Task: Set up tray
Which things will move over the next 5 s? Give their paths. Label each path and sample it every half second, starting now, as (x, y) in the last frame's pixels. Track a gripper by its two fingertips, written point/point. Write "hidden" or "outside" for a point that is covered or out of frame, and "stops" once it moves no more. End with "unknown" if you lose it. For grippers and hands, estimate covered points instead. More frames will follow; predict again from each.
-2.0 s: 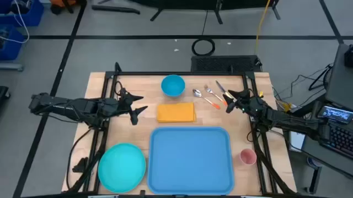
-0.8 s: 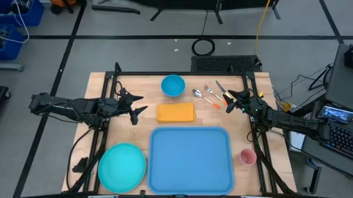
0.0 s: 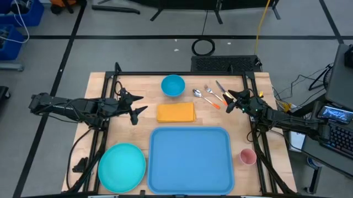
robot's right gripper: (223, 96)/(228, 92) (223, 96)/(228, 92) (223, 96)/(228, 92) (221, 95)/(223, 93) (217, 112)/(217, 107) (219, 102)/(219, 99) (217, 113)/(216, 107) (213, 127)/(214, 120) (224, 140)/(228, 135) (236, 144)/(242, 140) (237, 149)/(242, 146)

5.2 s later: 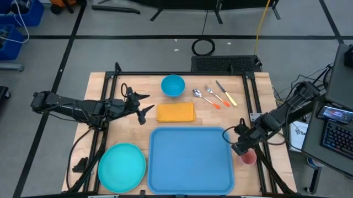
pink cup: (248, 157) (248, 157) (248, 157) (248, 154) (247, 152) (246, 150) (238, 141) (217, 132) (193, 128) (179, 130) (172, 133)
robot's right gripper: (240, 153)/(245, 150) (239, 158)/(244, 155) (238, 159)/(243, 155) (239, 158)/(242, 156) (242, 156)/(242, 156) (242, 154)/(242, 154) (242, 144)/(242, 144) (222, 135)/(222, 135) (197, 133)/(197, 133) (183, 134)/(183, 134) (175, 136)/(175, 136)

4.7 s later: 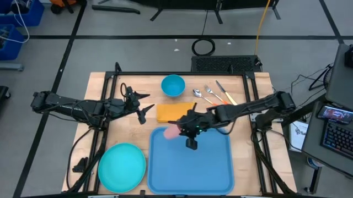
pink cup: (174, 131) (170, 134) (168, 136) hidden hidden hidden hidden hidden hidden hidden hidden
robot's right gripper: (179, 134)/(179, 134) (173, 137)/(173, 137) (173, 137)/(173, 137) (188, 132)/(188, 132) (197, 138)/(197, 138) (210, 139)/(210, 139) (219, 142)/(219, 142) (219, 143)/(219, 143) (219, 144)/(219, 144) (219, 145)/(219, 143) (218, 146)/(219, 140)

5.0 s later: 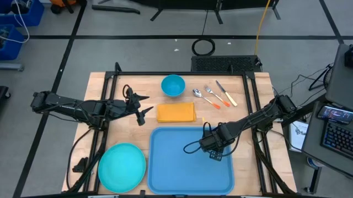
robot's left gripper: (150, 97)/(154, 106) (150, 97)/(154, 106) (150, 97)/(154, 106) (150, 97)/(154, 106) (150, 97)/(154, 106) (149, 97)/(153, 106) (150, 99)/(154, 108) (151, 103)/(154, 113) (152, 108)/(154, 118) (152, 115)/(153, 124) (142, 132)/(142, 141)
robot's right gripper: (218, 146)/(219, 140) (218, 144)/(220, 137) (201, 138)/(202, 131) (184, 133)/(185, 126) (177, 127)/(178, 121) (171, 123)/(172, 117) (169, 135)/(169, 129) (165, 146)/(164, 140) (163, 150)/(162, 144) (176, 141)/(175, 134) (193, 137)/(191, 131)

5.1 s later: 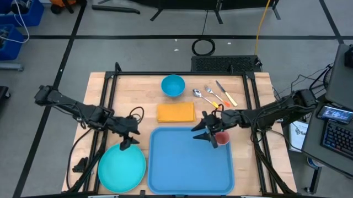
teal plate: (122, 168) (122, 168) (122, 168) (124, 170) (131, 173) (129, 175) (126, 175) (149, 156) (166, 146) (173, 147) (181, 149)
blue tray: (190, 161) (190, 161) (190, 161) (191, 161) (197, 160) stops
robot's left gripper: (140, 134)/(139, 143) (131, 138)/(132, 147) (133, 141)/(133, 150) (133, 144)/(133, 151) (134, 148)/(134, 149) (131, 152)/(131, 152) (131, 152)/(131, 153) (146, 135)/(146, 136) (156, 129)/(156, 129) (162, 128)/(162, 128) (169, 130)/(169, 130)
robot's right gripper: (193, 137)/(191, 131) (193, 138)/(191, 131) (193, 138)/(191, 131) (193, 138)/(191, 131) (193, 138)/(191, 131) (193, 138)/(191, 131) (193, 138)/(191, 131) (193, 138)/(191, 131) (192, 137)/(190, 130) (198, 141)/(194, 133) (199, 141)/(196, 133)

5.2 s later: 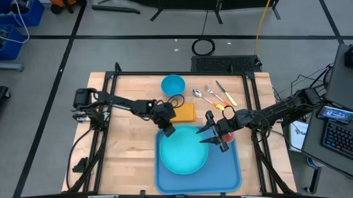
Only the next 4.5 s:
teal plate: (184, 150) (190, 151) (192, 153) (192, 155) (193, 157) (193, 160) (194, 161) stops
robot's left gripper: (173, 132)/(173, 132) (178, 133)/(178, 133) (181, 134)/(181, 134) (182, 136)/(182, 136) (182, 138)/(182, 138) (184, 140)/(184, 141) (185, 142)/(186, 142) (186, 142)/(186, 143) (186, 141)/(188, 144) (186, 128)/(188, 134)

